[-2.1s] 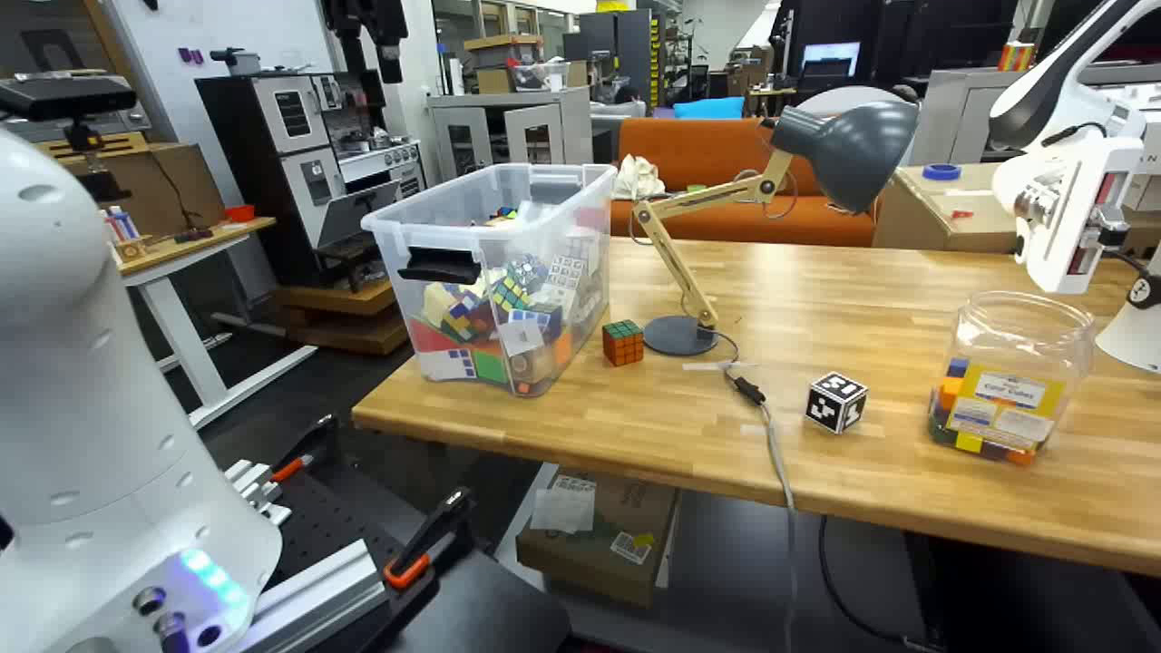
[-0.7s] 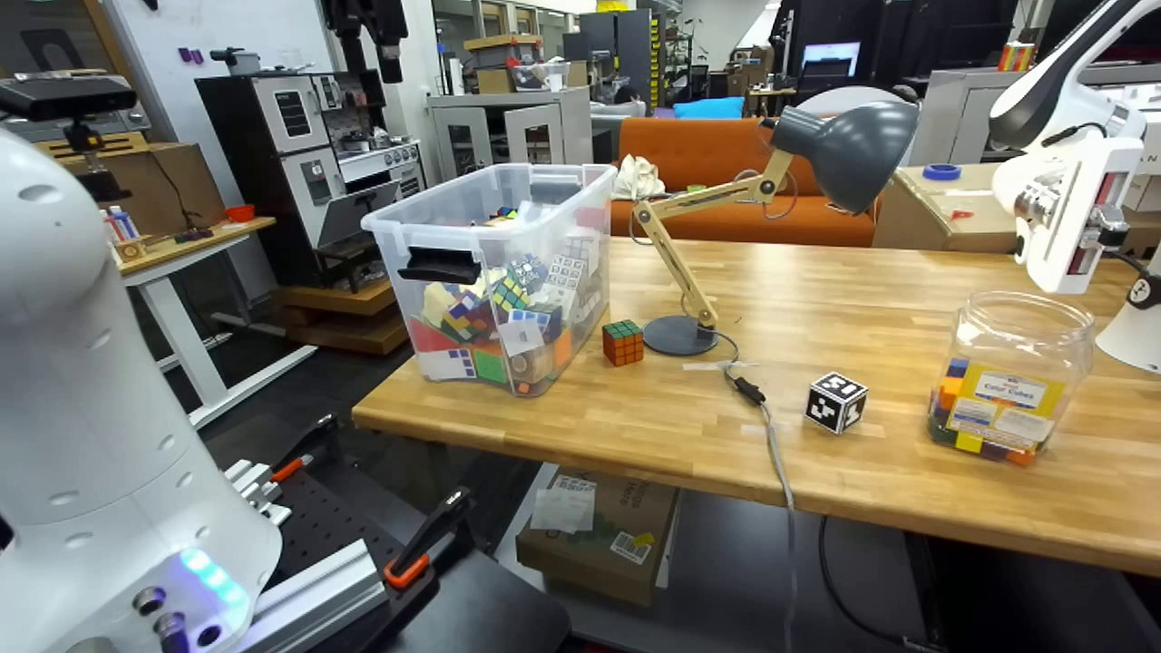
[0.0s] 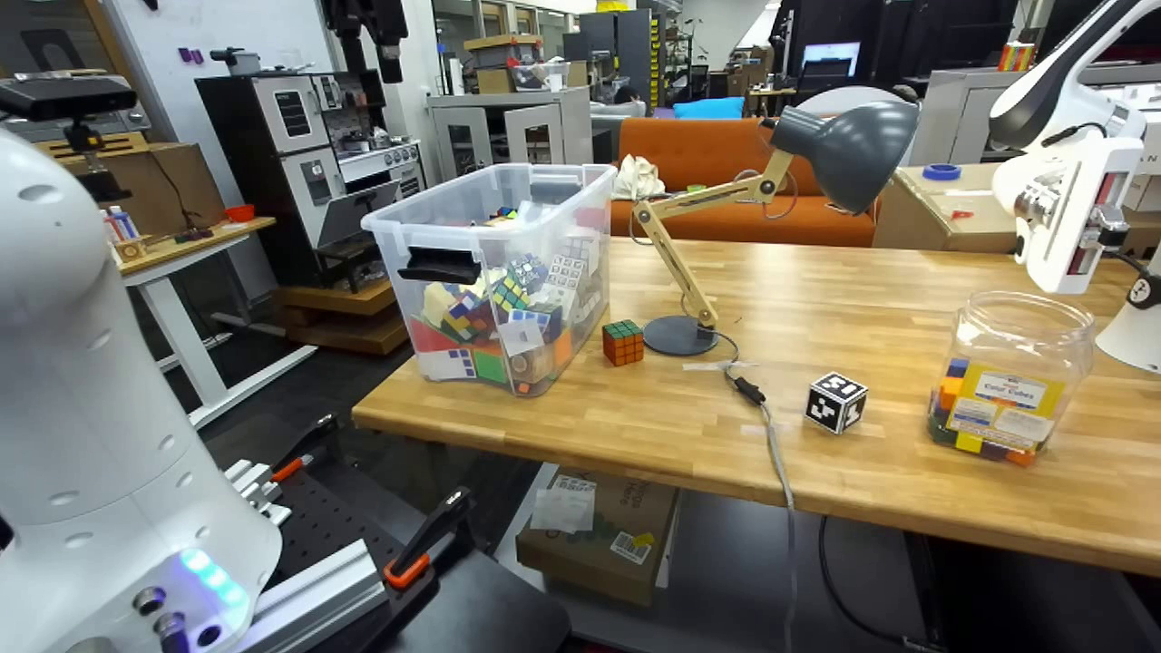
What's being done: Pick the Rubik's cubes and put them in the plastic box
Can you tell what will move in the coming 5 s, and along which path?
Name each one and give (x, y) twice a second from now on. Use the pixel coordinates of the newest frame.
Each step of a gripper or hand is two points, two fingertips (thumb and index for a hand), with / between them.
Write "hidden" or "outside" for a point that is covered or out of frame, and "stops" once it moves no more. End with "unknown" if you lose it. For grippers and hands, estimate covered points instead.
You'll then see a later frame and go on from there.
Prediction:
blue and white patterned Rubik's cube: hidden hidden hidden hidden hidden hidden hidden (497, 211) (551, 251) (604, 290) (643, 365)
hand on the left: outside outside outside (145, 142)/(180, 147) (247, 131)/(290, 129) (275, 131)/(316, 134) (304, 132)/(342, 139) (329, 133)/(365, 144) (312, 141)/(349, 159) (296, 148)/(332, 175) (288, 164)/(318, 184)
hand on the right: outside outside outside outside (435, 170)/(473, 156) (446, 174)/(481, 168) (458, 177)/(490, 181) (472, 183)/(501, 195) (529, 229)/(562, 241) (587, 275)/(622, 286) (599, 289)/(629, 314)

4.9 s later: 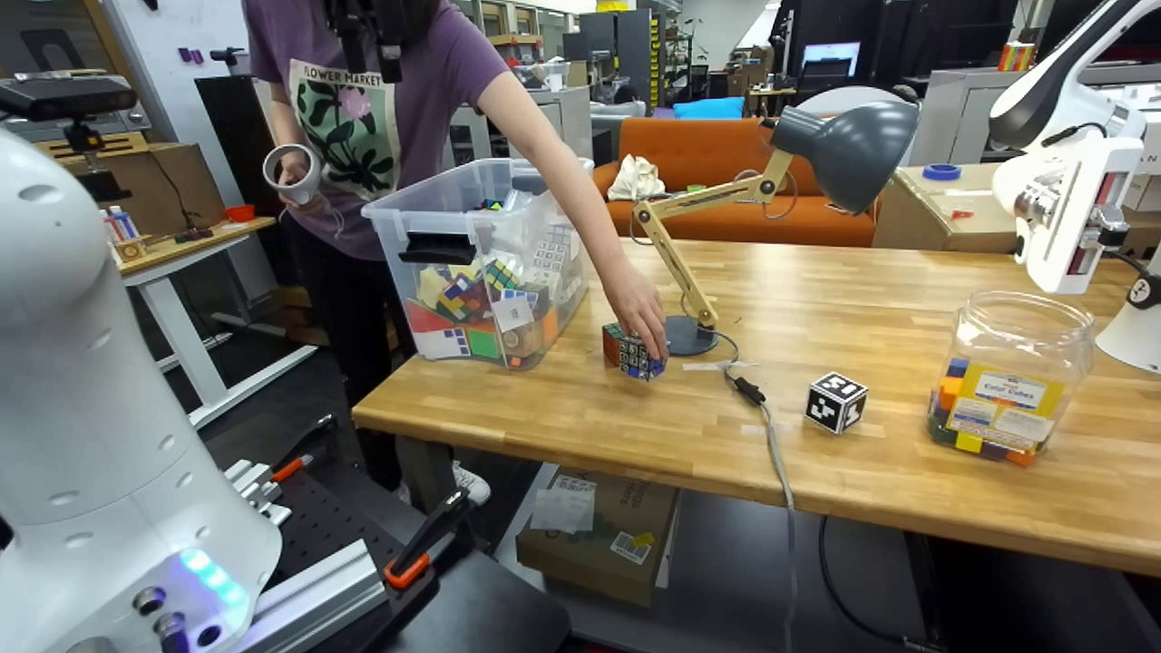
clear plastic box: (484, 259) (484, 259) (475, 261) (467, 265) (491, 260) (522, 256) stops
blue and white patterned Rubik's cube: (640, 355) (649, 388) stops
hand on the left: (287, 170)/(314, 187) (294, 147)/(332, 178) (345, 149)/(381, 176) (345, 145)/(382, 172) (355, 142)/(394, 168) (330, 150)/(368, 179) (281, 169)/(326, 187) outside outside outside outside
hand on the right: (626, 336)/(657, 359) (534, 172)/(561, 200) (551, 165)/(575, 174) (546, 168)/(568, 178) (583, 170)/(603, 184) (584, 169)/(606, 184) (402, 186)/(425, 181) (214, 332)/(232, 341) outside outside outside

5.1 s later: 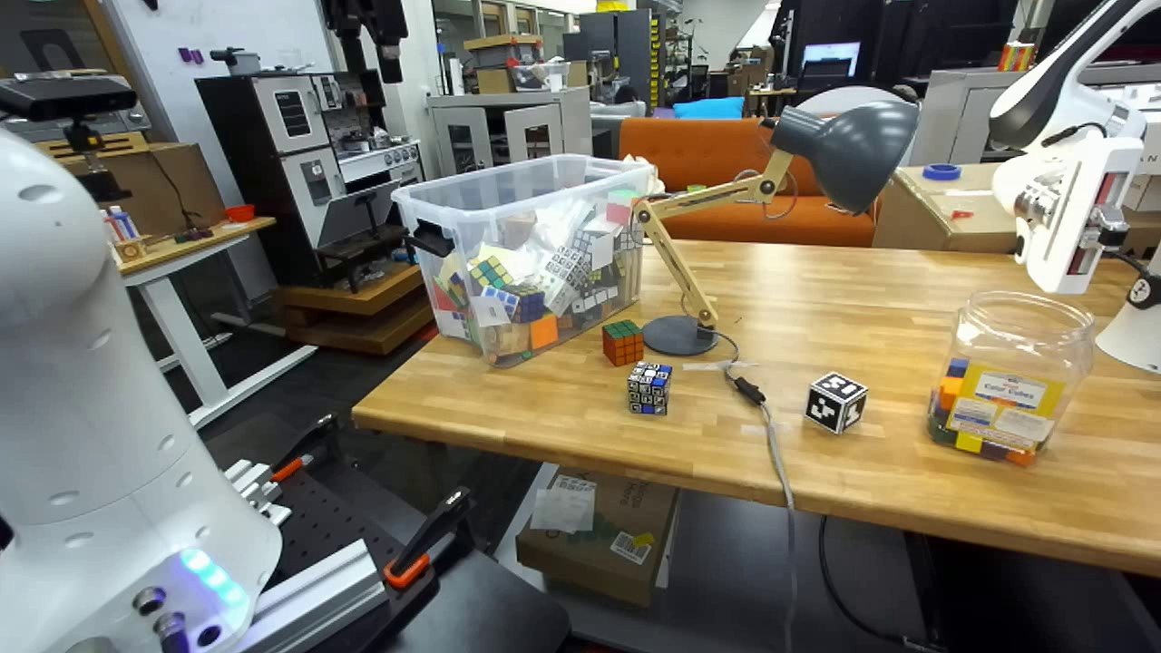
gripper: (396, 81)/(361, 72) (396, 81)/(361, 72) (454, 82)/(424, 74) (482, 87)/(453, 80) (506, 99)/(478, 89) (561, 197)/(540, 180) (564, 196)/(544, 179) (595, 226)/(577, 206) (620, 281)/(607, 261) (623, 280)/(610, 260) (631, 331)/(622, 310)

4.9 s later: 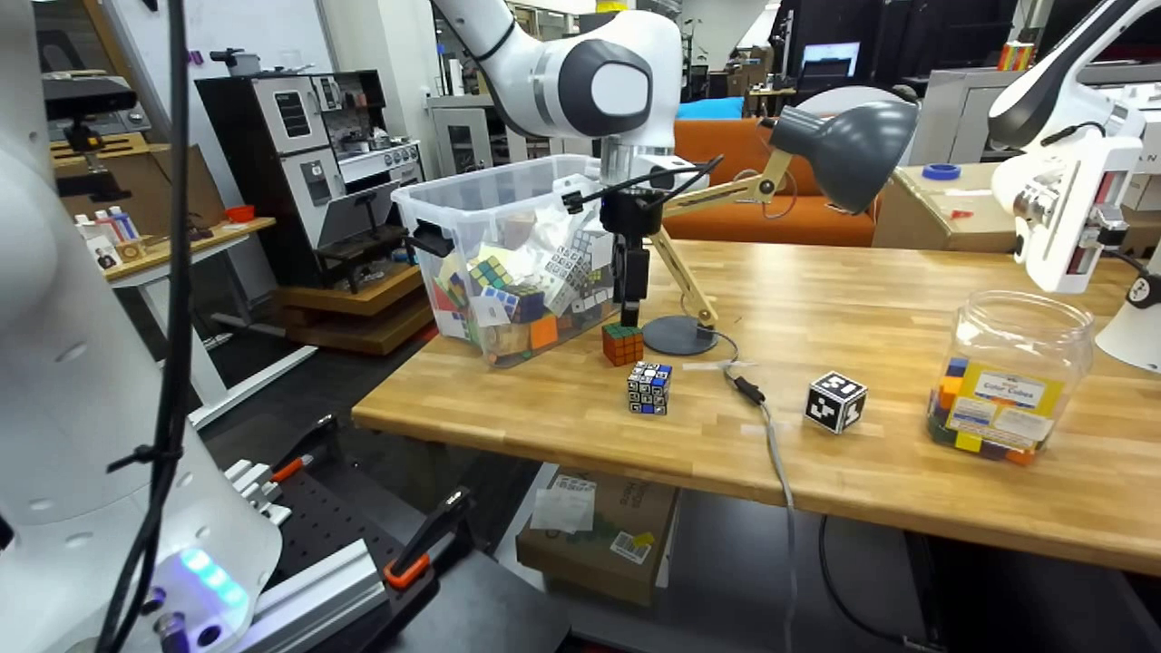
blue and white patterned Rubik's cube: (649, 388) (649, 388) (649, 388) (649, 388) (649, 388) (649, 388) (649, 388) (652, 383) (652, 336) (617, 265) (570, 175)
gripper: (631, 324)/(620, 302) (641, 355)/(636, 333) (645, 355)/(639, 333) (637, 385)/(636, 361) (645, 375)/(648, 351) (644, 382)/(648, 359) (634, 393)/(640, 370) (635, 387)/(638, 372) (639, 344)/(642, 329) (602, 273)/(604, 257) (554, 172)/(547, 155)

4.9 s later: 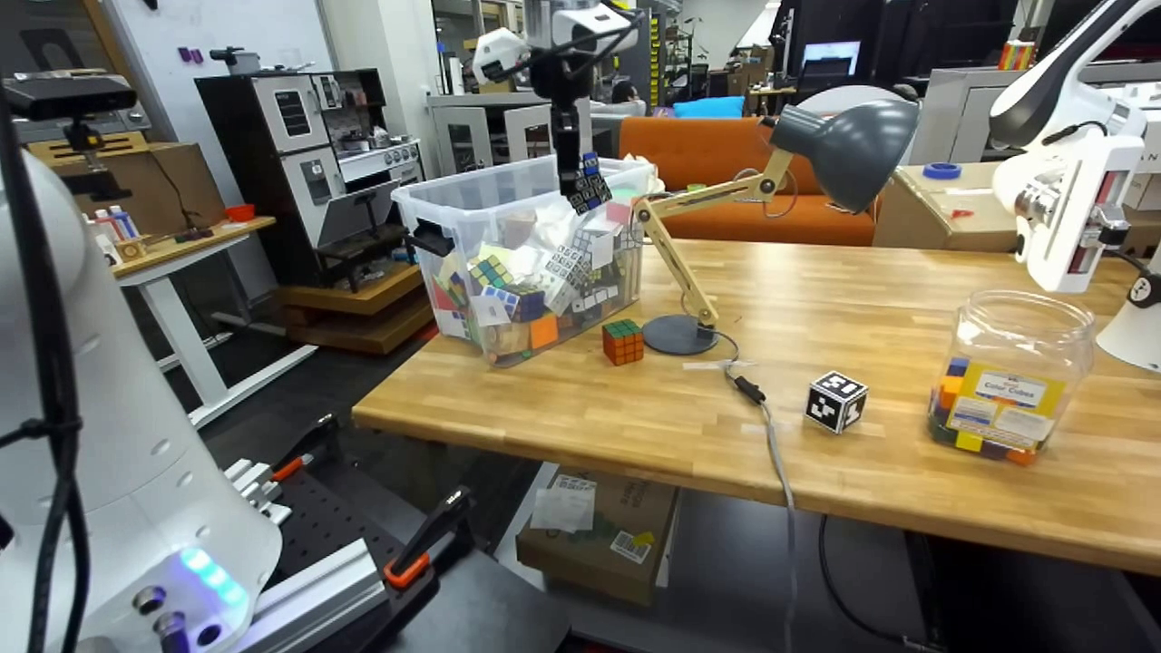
blue and white patterned Rubik's cube: (584, 185) (530, 148) (501, 173) (491, 206) (512, 241) (518, 262) stops
gripper: (569, 193)/(565, 176) (521, 155)/(507, 139) (482, 179)/(460, 165) (499, 229)/(477, 216) (515, 231)/(486, 215) (536, 174)/(505, 153) (586, 169)/(564, 140) (627, 248)/(621, 216) (632, 246)/(625, 213) (626, 252)/(619, 220) (608, 277)/(595, 249)

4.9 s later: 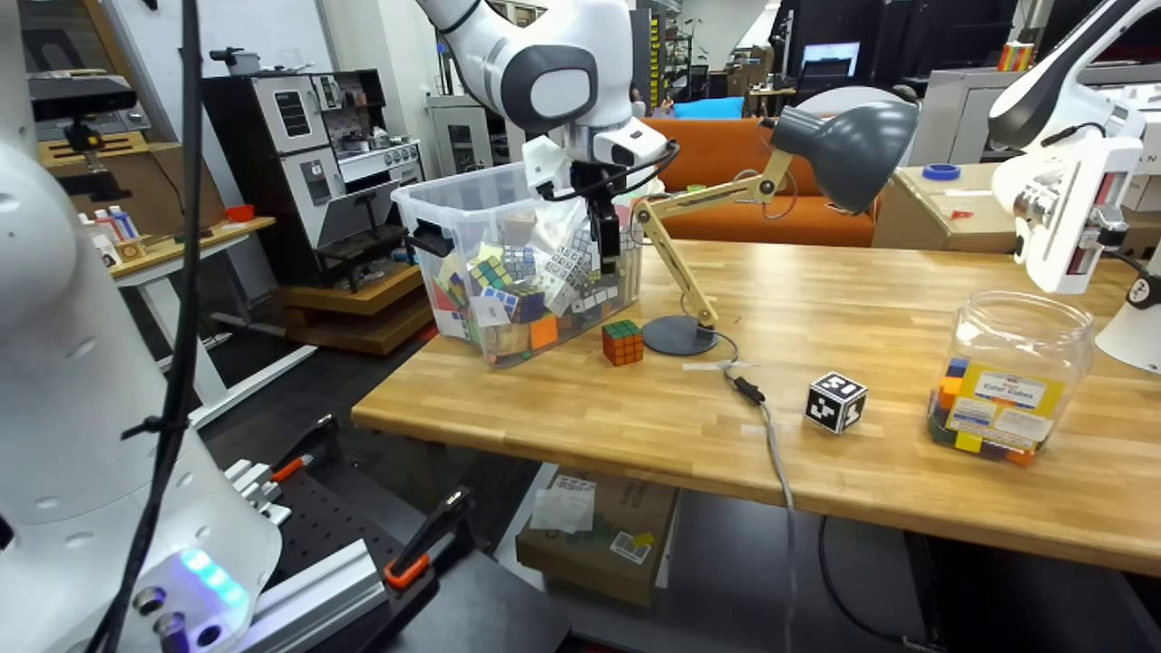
gripper: (609, 271)/(598, 242) (618, 283)/(602, 258) (618, 305)/(601, 281) (621, 318)/(605, 295) (620, 319)/(603, 296) (626, 320)/(609, 297) (616, 334)/(599, 311) (613, 340)/(596, 316) (617, 342)/(600, 319) (624, 350)/(607, 326) (631, 338)/(616, 318)

